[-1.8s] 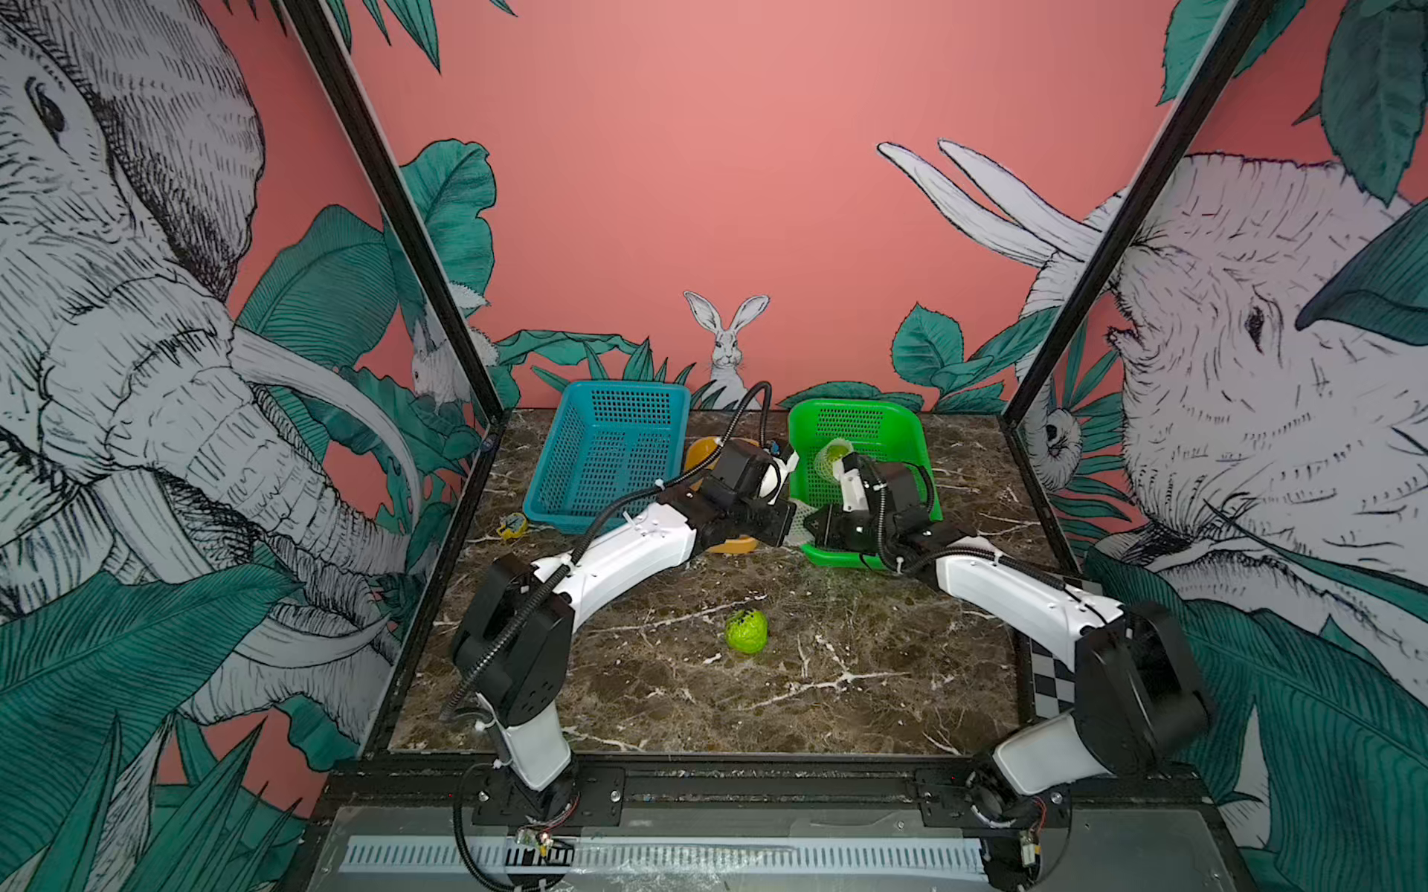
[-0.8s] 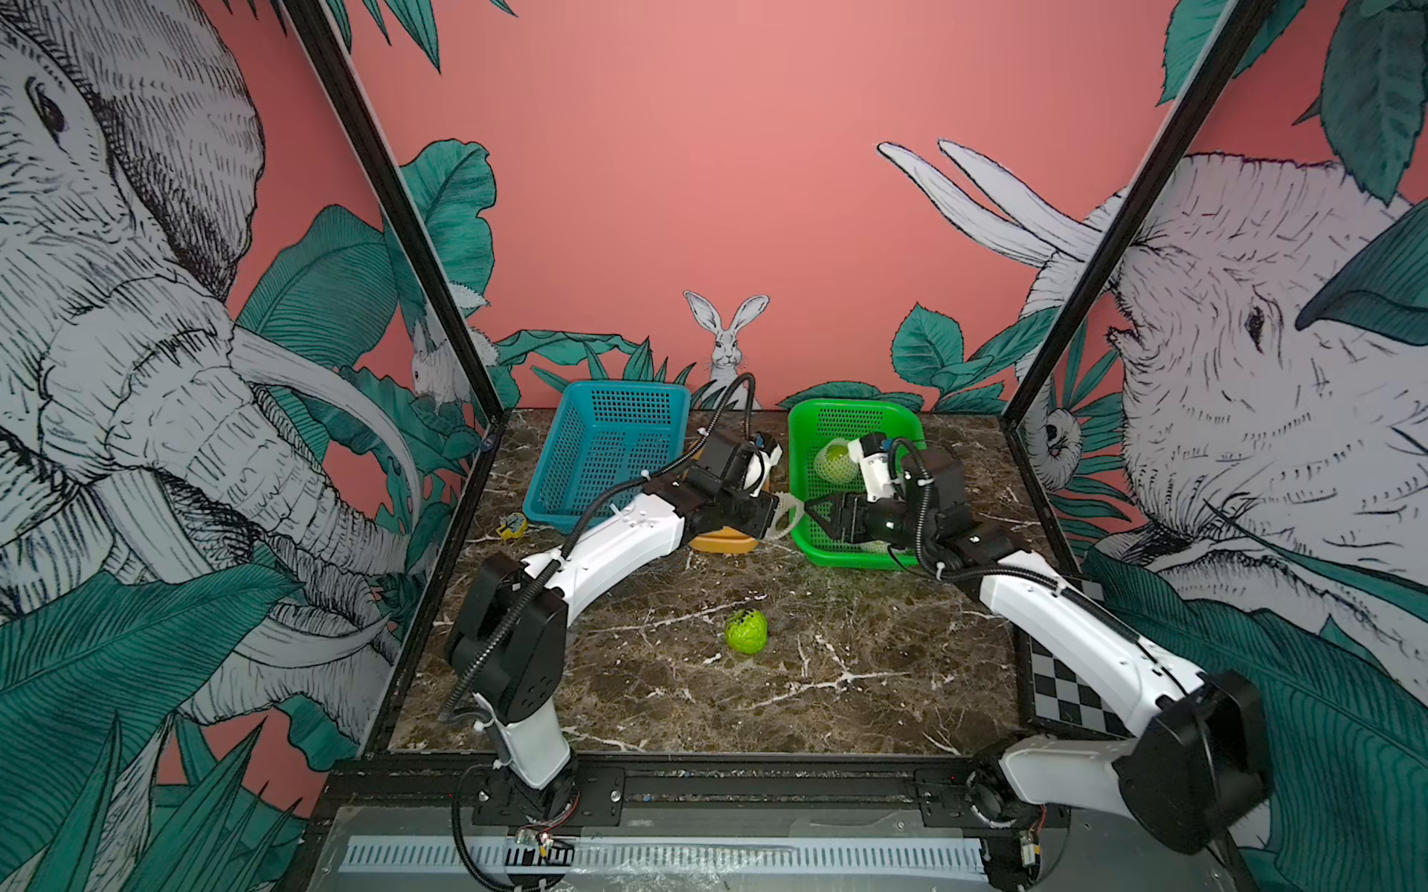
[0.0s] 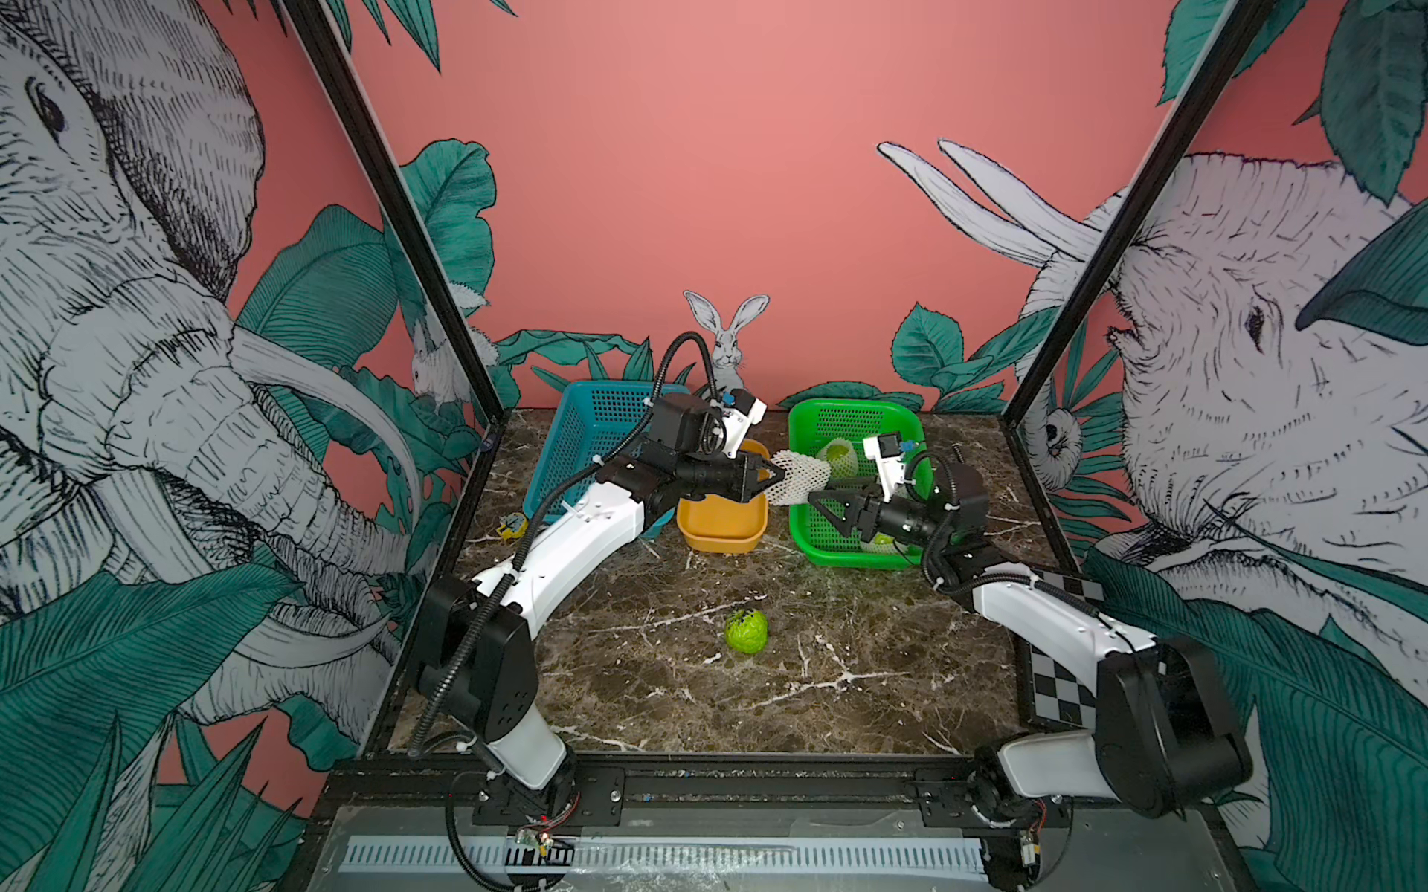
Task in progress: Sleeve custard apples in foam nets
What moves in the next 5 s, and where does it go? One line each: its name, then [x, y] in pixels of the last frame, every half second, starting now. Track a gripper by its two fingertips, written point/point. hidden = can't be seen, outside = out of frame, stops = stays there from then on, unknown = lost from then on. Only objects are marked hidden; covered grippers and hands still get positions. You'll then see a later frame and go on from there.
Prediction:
white foam net: [797, 477] [799, 479] [790, 479] [790, 530] [790, 581] [790, 631] [776, 624] [767, 628] [762, 630] stops
left gripper: [783, 471]/[779, 479] [779, 471]/[774, 482] [765, 473]/[761, 488] [748, 519]/[743, 540] [731, 565]/[725, 592] [714, 611]/[707, 644] [727, 612]/[721, 645] stops
right gripper: [808, 495]/[817, 506] [808, 491]/[814, 500] [808, 488]/[814, 497] [804, 531]/[811, 541] [800, 575]/[807, 585] [797, 618]/[803, 629] [782, 610]/[791, 620] [776, 609]/[784, 619] [771, 611]/[779, 621] [768, 611]/[777, 622] [759, 613]/[769, 626]

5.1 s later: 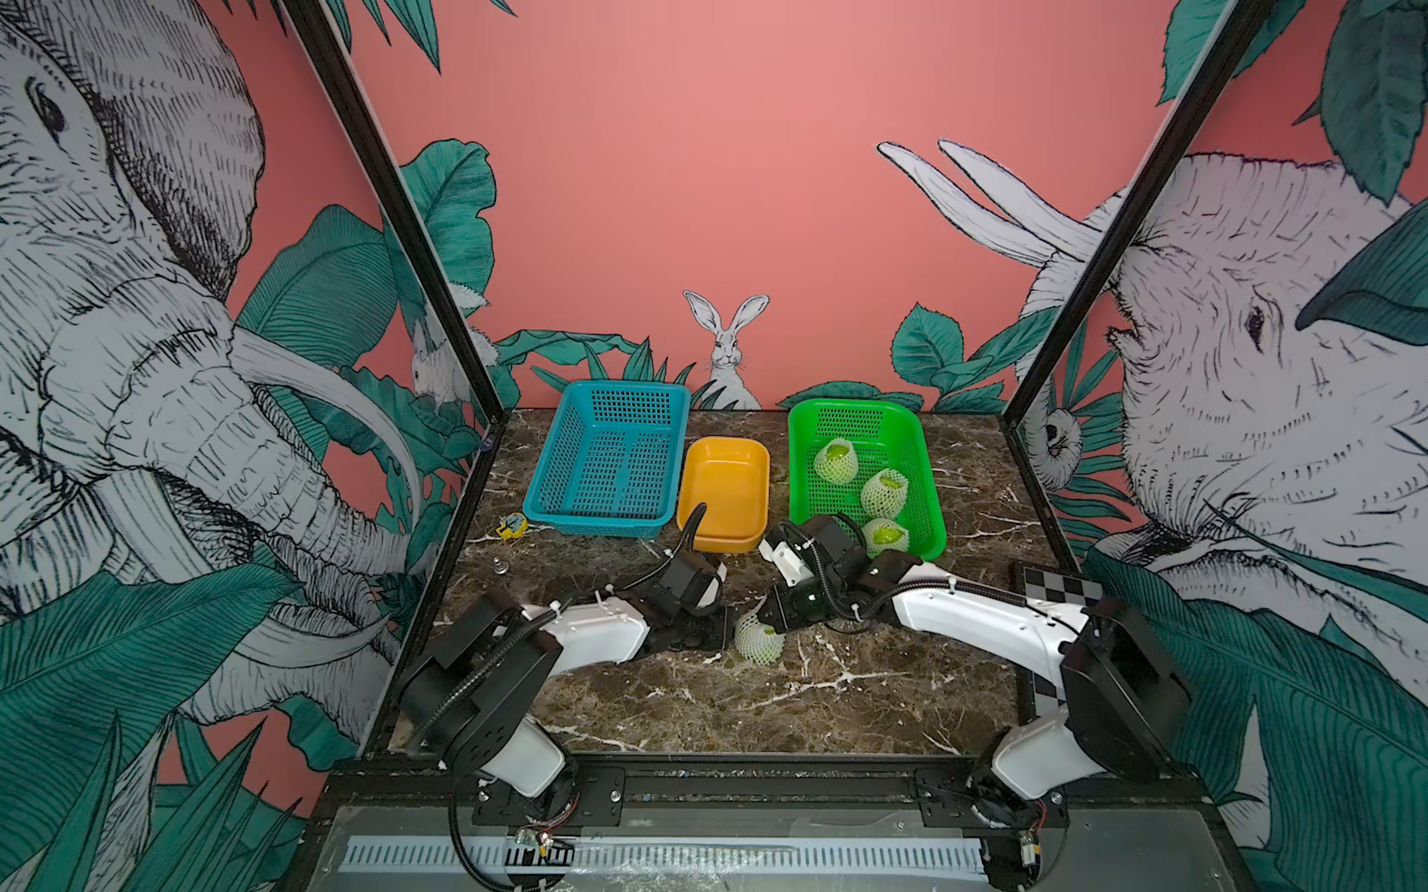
left gripper: [736, 620]/[732, 649] [727, 593]/[718, 622] [752, 600]/[745, 631] [788, 613]/[772, 644] [782, 617]/[765, 648] [759, 625]/[743, 658] [751, 616]/[735, 648] [746, 607]/[732, 636] [745, 588]/[735, 622] [723, 560]/[718, 595] [712, 546]/[710, 584]
right gripper: [756, 613]/[768, 627] [754, 618]/[765, 631] [776, 609]/[790, 627] [790, 620]/[803, 640] [784, 622]/[798, 640] [778, 622]/[791, 642] [773, 617]/[784, 637] [768, 611]/[779, 633] [757, 607]/[773, 632] [747, 618]/[770, 649] [734, 629]/[750, 662]

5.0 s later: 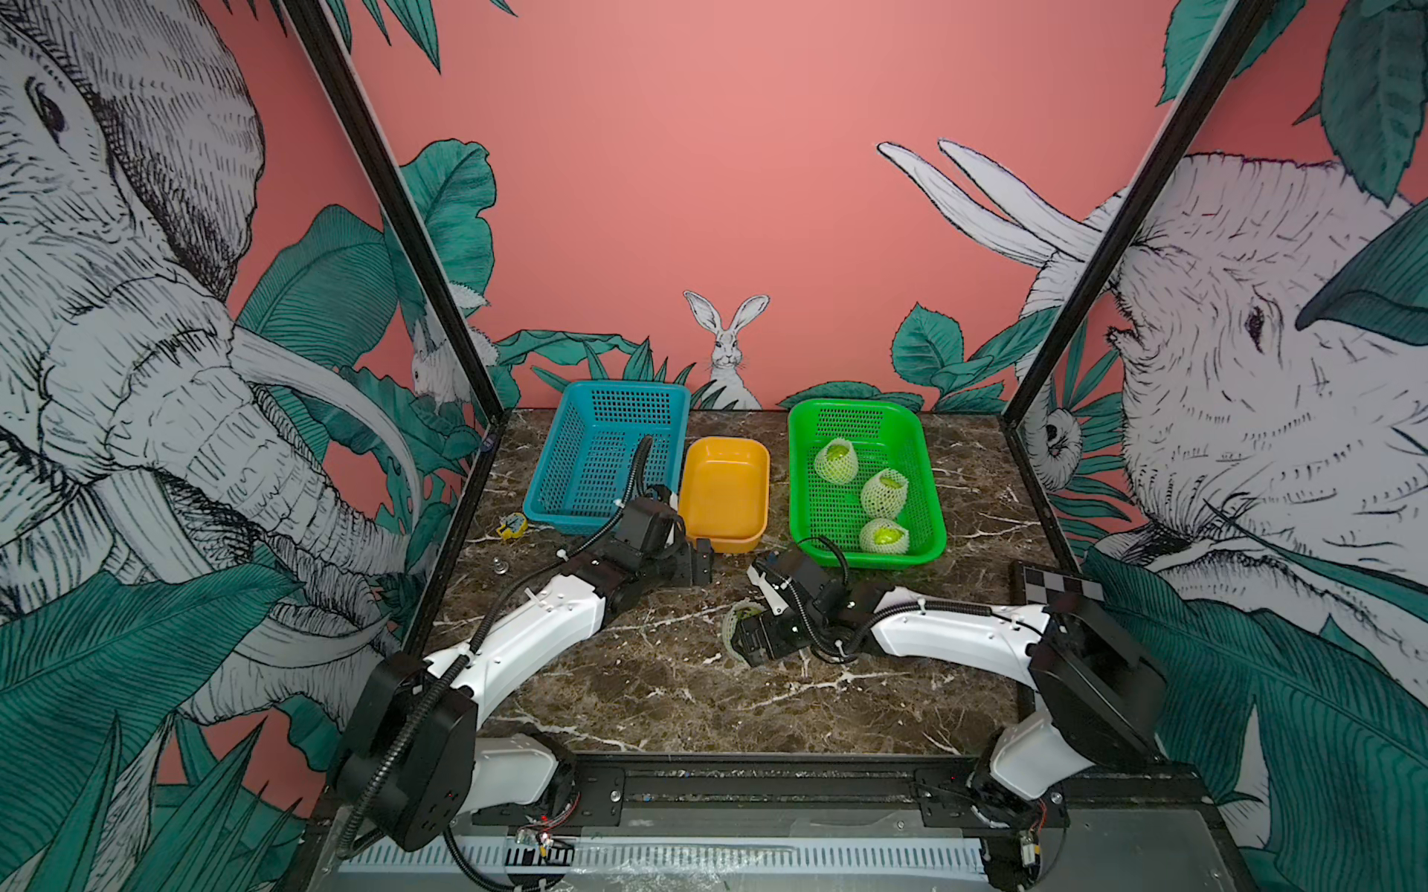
green custard apple: [745, 631] [747, 629] [752, 604] [793, 518] [818, 456] [822, 438] [828, 442] [839, 446] [847, 487] [841, 506] [834, 510]
white foam net: [743, 633] [745, 629] [750, 604] [790, 518] [814, 456] [818, 438] [823, 442] [835, 446] [846, 487] [841, 506] [834, 510]
right gripper: [734, 629]/[750, 662] [727, 627]/[743, 658] [734, 607]/[752, 638] [777, 514]/[776, 544] [804, 456]/[793, 479] [809, 443]/[796, 463] [814, 445]/[801, 464] [823, 448]/[812, 464] [833, 483]/[831, 508] [827, 500]/[831, 528] [815, 500]/[824, 532]

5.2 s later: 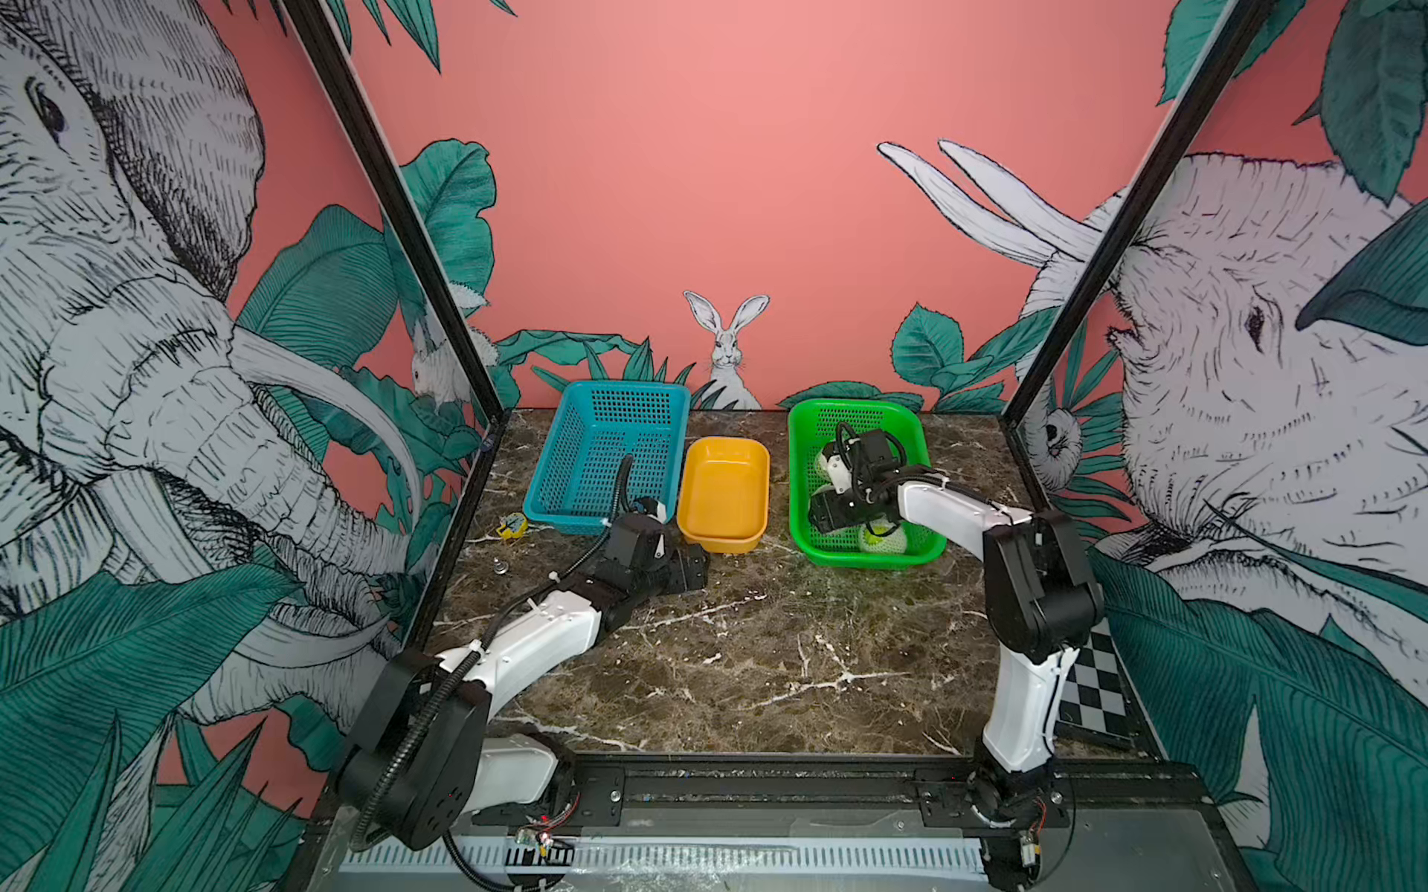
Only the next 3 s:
left gripper: [707, 553]/[705, 586] [707, 553]/[705, 586] [687, 544]/[683, 578] [645, 542]/[638, 578] [632, 546]/[627, 580] stops
right gripper: [810, 500]/[821, 533] [812, 497]/[821, 531] [861, 495]/[868, 529] [919, 560]/[930, 595] [926, 544]/[932, 577] [929, 530]/[932, 561] [921, 526]/[928, 560]

